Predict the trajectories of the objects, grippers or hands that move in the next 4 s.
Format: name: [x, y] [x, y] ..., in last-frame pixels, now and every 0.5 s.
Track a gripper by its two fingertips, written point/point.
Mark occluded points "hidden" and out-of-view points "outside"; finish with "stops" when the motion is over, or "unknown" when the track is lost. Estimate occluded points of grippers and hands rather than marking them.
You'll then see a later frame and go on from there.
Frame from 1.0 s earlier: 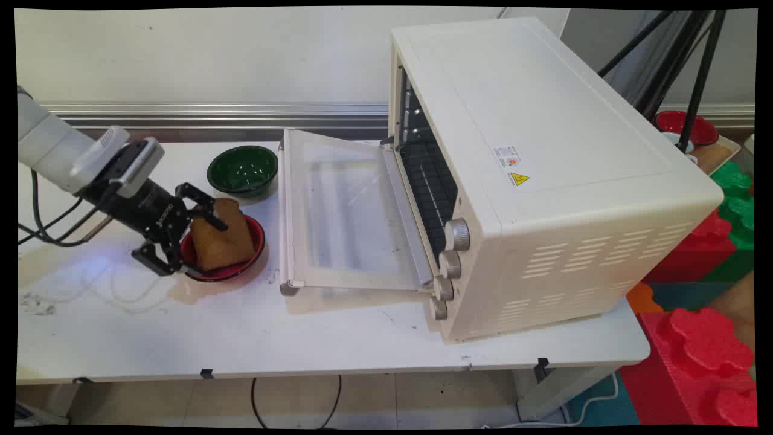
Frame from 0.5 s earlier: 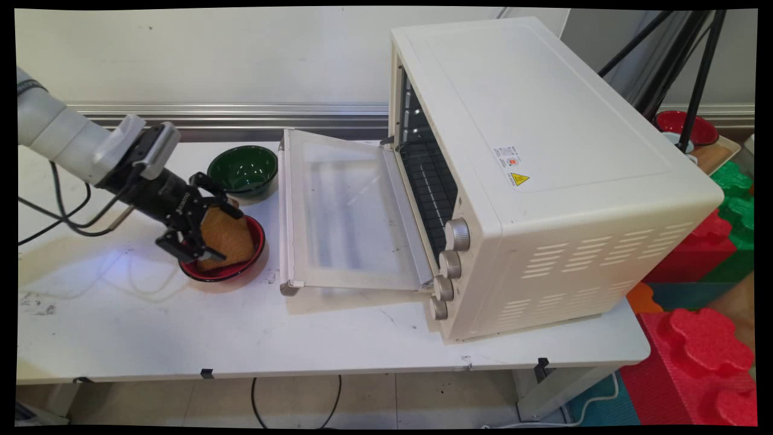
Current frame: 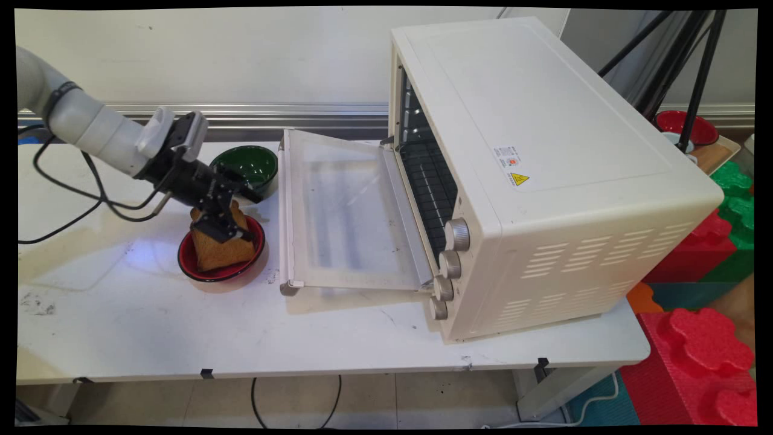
toaster oven glass door: [344, 213] [344, 213] [344, 213] [344, 213] [345, 210] [352, 199] [360, 188] [373, 177] [390, 167]
black robot gripper: [260, 199]/[252, 239] [272, 191]/[269, 227] [281, 194]/[280, 222] [285, 205]/[284, 212] [288, 199]/[287, 205] [304, 184]/[303, 190] [322, 168]/[321, 174] [345, 154]/[344, 160] [368, 145]/[367, 151]

